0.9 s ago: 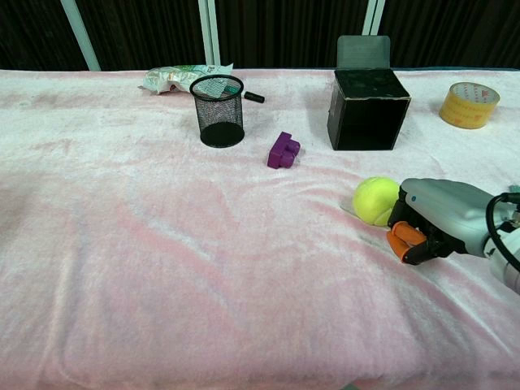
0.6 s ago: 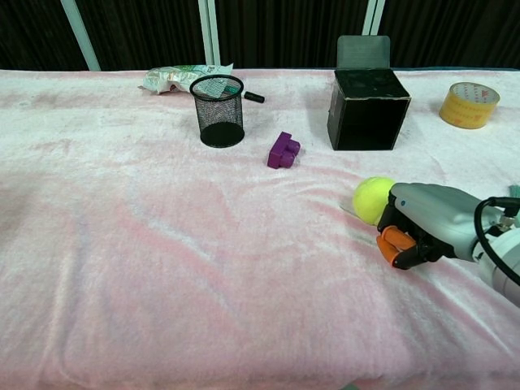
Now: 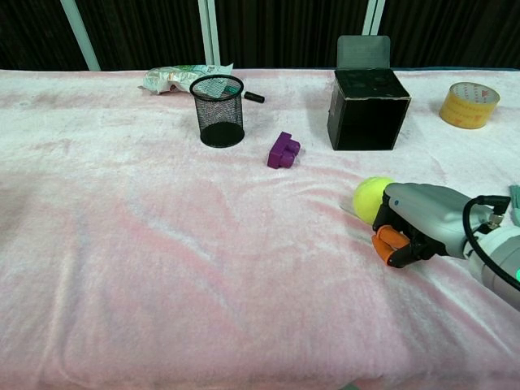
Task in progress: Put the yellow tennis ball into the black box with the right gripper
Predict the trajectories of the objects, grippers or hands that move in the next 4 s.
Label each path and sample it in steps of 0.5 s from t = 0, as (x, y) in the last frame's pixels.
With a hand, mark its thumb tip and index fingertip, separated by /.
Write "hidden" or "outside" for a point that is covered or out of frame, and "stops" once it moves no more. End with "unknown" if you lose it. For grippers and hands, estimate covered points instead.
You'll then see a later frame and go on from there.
yellow tennis ball: (377, 201) (374, 194) (366, 171) (368, 153) (367, 136) (364, 124) (366, 118) stops
five-fingered robot hand: (375, 238)/(405, 244) (367, 234)/(396, 239) (355, 205)/(378, 204) (354, 182)/(373, 181) (354, 159)/(371, 156) (354, 144)/(370, 141) (351, 144)/(366, 141) (350, 149)/(366, 146) (365, 146)/(390, 141)

